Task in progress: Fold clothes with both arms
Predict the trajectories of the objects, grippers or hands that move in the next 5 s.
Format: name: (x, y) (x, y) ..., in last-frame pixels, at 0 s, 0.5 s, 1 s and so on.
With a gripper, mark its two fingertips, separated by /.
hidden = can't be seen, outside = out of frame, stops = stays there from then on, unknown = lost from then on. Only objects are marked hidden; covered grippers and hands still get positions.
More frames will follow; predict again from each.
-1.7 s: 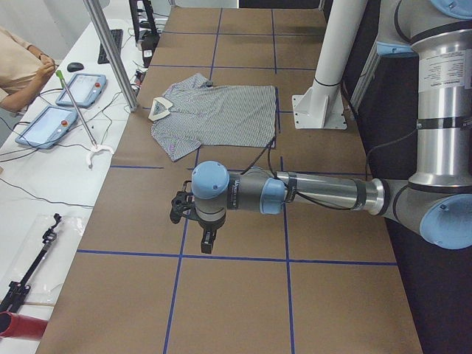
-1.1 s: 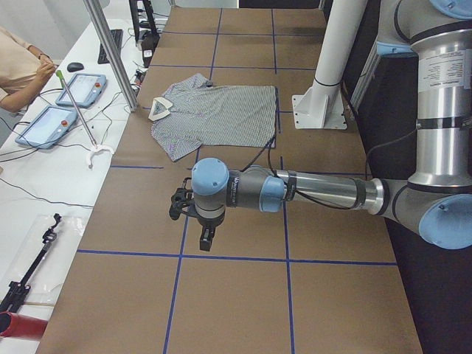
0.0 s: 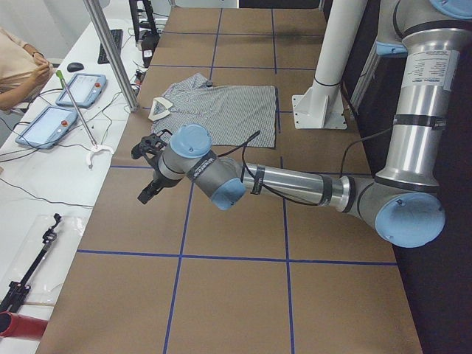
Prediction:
robot's left gripper: (145, 200)/(166, 181) (151, 180)/(170, 164) (156, 175)/(175, 160) stops
robot's right gripper: (222, 2)/outside (206, 10)/(207, 6) (197, 30)/(199, 24) (196, 52)/(199, 46) (197, 67)/(200, 61) (197, 73)/(200, 69) (199, 76)/(201, 72) (199, 77)/(201, 73) (199, 77)/(200, 74) (198, 75)/(198, 75) (191, 75)/(191, 75)

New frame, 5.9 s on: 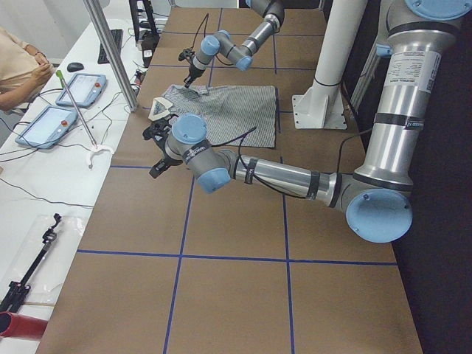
robot's left gripper: (157, 174)/(175, 158) (157, 174)/(175, 159) (164, 166)/(178, 149) (165, 152)/(170, 140) (165, 153)/(168, 143) (168, 158)/(171, 149) (171, 161)/(174, 152) (173, 161)/(175, 154) (174, 154)/(174, 154) (174, 134)/(174, 134) (182, 119)/(182, 119)
robot's right gripper: (186, 87)/(186, 87) (184, 91)/(188, 86) (181, 72)/(186, 64) (195, 38)/(195, 32) (205, 24)/(205, 20) stops

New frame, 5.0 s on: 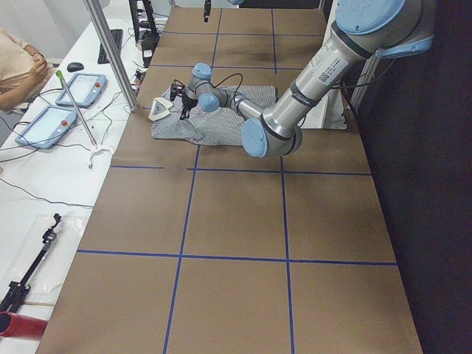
robot's left gripper: (182, 120)/(182, 119) (184, 120)/(186, 112) (194, 116)/(199, 103) (224, 120)/(228, 105) (250, 136)/(252, 121) (263, 147)/(262, 137) (266, 150)/(266, 140) (269, 149)/(269, 141) (270, 149)/(270, 142) (271, 147)/(271, 143) (271, 142)/(271, 142)
robot's right gripper: (206, 24)/(205, 19) (205, 23)/(205, 19) (215, 33)/(217, 29) (242, 53)/(246, 50) (258, 68)/(262, 65) (260, 71)/(264, 67) (260, 71)/(264, 68) (260, 71)/(264, 68) (260, 71)/(264, 68) (260, 72)/(264, 68) (265, 77)/(268, 74)

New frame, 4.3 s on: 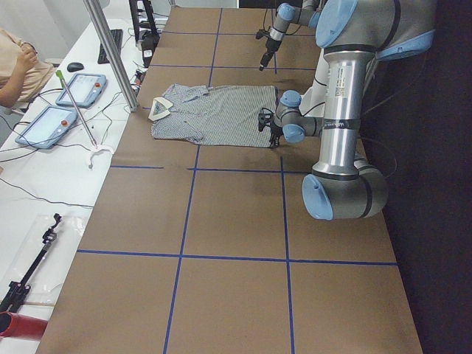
striped polo shirt: (215, 115) (215, 115) (215, 115) (215, 114) (217, 111) (219, 109) (220, 107) (218, 109) (215, 111) stops
robot's left gripper: (271, 148)/(271, 142) (271, 143)/(271, 143) (272, 138)/(272, 138) (272, 136)/(272, 135) (272, 136)/(272, 135) (272, 135)/(272, 134) (282, 113)/(282, 112) (276, 88)/(276, 88) (231, 97)/(231, 96) (205, 112)/(205, 111) (192, 127)/(192, 127)
robot's right gripper: (260, 71)/(264, 68) (263, 74)/(267, 70) (268, 86)/(271, 83) (269, 89)/(272, 85) (269, 89)/(271, 87) (269, 86)/(269, 86) (271, 60)/(271, 60) (270, 40)/(270, 40) (237, 45)/(237, 45) (211, 61)/(211, 61) (197, 77)/(197, 77)

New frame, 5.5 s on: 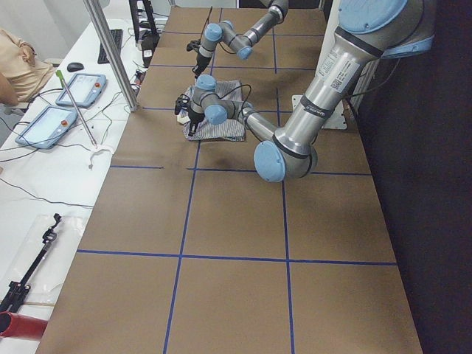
striped polo shirt: (214, 111) (214, 111) (213, 111) (213, 111) (213, 111) (213, 111) (211, 113) (204, 120) (196, 128) (190, 133) (190, 133)
robot's left gripper: (191, 136)/(191, 136) (193, 137)/(196, 130) (210, 136)/(216, 122) (234, 139)/(235, 131) (238, 140)/(238, 133) (240, 138)/(240, 136) (232, 141)/(232, 140) (190, 151)/(190, 150) (152, 155)/(152, 155) (139, 163)/(146, 156) (137, 165)/(148, 154)
robot's right gripper: (196, 79)/(196, 79) (194, 79)/(197, 75) (198, 69)/(201, 62) (200, 68)/(204, 60) (200, 67)/(204, 60) (200, 67)/(204, 60) (200, 68)/(204, 60) (200, 68)/(204, 61) (200, 67)/(203, 60) (195, 71)/(201, 65) (182, 87)/(190, 84)

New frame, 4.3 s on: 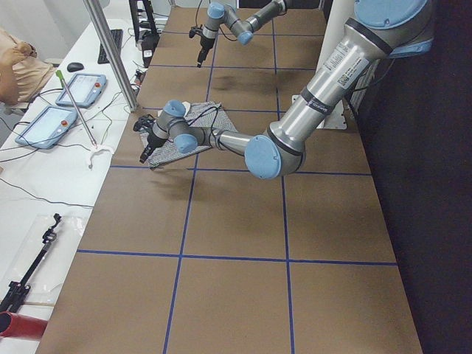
striped polo shirt: (190, 133) (190, 133) (190, 133) (190, 133) (190, 133) (190, 133) (193, 130) (199, 122) (205, 114) (209, 109) (209, 109)
robot's left gripper: (144, 162)/(147, 158) (137, 165)/(148, 154) (137, 165)/(148, 154) (138, 165)/(149, 153) (138, 165)/(149, 153) (138, 164)/(149, 153) (138, 164)/(149, 153) (139, 161)/(150, 150) (141, 158)/(152, 147) (144, 156)/(155, 144) (145, 154)/(156, 143)
robot's right gripper: (199, 68)/(203, 62) (185, 82)/(193, 77) (181, 96)/(188, 93) (183, 102)/(191, 99) (184, 104)/(190, 102) (184, 105)/(188, 104) (185, 103)/(185, 103) (199, 93)/(200, 92) (216, 86)/(216, 86) (219, 84)/(222, 83) (226, 84)/(231, 76)

